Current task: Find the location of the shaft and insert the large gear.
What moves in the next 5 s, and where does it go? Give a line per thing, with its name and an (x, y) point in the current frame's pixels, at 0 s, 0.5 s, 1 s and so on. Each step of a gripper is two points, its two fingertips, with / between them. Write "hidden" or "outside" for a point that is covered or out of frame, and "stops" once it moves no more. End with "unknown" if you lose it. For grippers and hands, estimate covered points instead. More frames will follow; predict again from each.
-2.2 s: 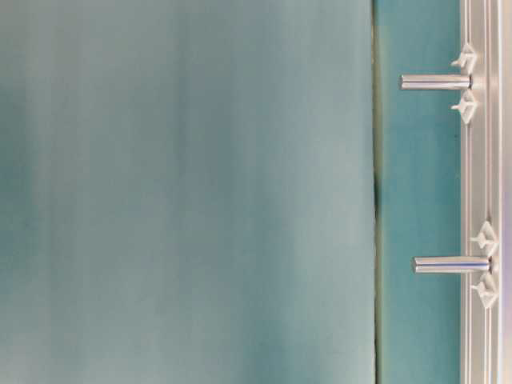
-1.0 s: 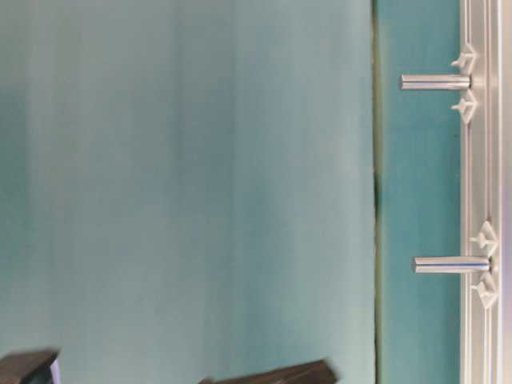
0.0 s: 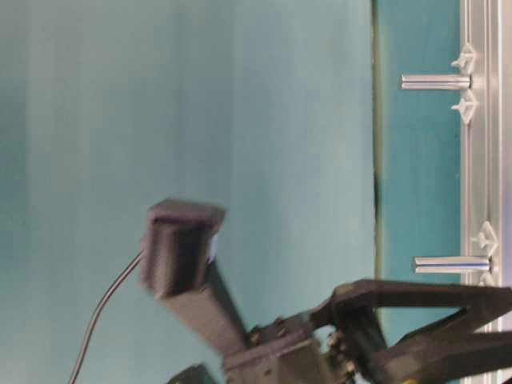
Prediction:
large blue gear: hidden hidden hidden hidden hidden hidden hidden (442, 166) (372, 126) (391, 85) (395, 76)
robot's left gripper: (487, 270)/outside (506, 249)/outside outside outside outside outside (510, 242)/outside (355, 134)/(393, 146) (315, 111)/(348, 120) (340, 66)/(377, 67) (349, 64)/(386, 65)

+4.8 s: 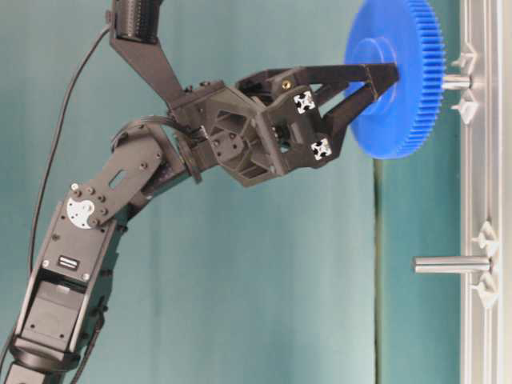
large blue gear: (395, 74) (395, 79) (399, 66) (401, 74) (402, 80) (400, 80) (407, 80) (441, 81) (455, 81) stops
robot's left gripper: (348, 62)/(386, 63) (349, 67)/(386, 69) (354, 55)/(391, 55) (359, 70)/(396, 70) (348, 71)/(385, 69) (350, 64)/(387, 61) (351, 72)/(387, 67) (336, 67)/(368, 61) (336, 68)/(368, 61) (340, 78)/(370, 66) (342, 84)/(371, 71)

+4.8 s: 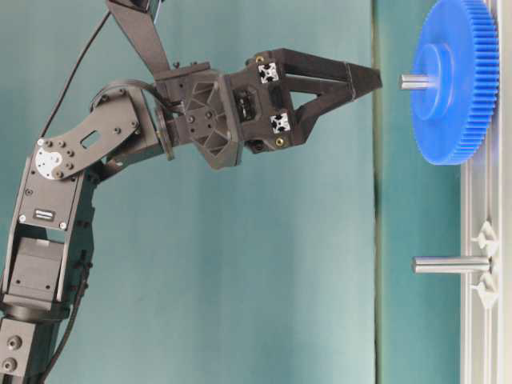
robot's left gripper: (343, 84)/(372, 71) (320, 82)/(346, 67) (260, 96)/(273, 80) (229, 171)/(231, 163) (223, 222)/(220, 220) (211, 263)/(205, 270) (203, 265)/(195, 273) stops

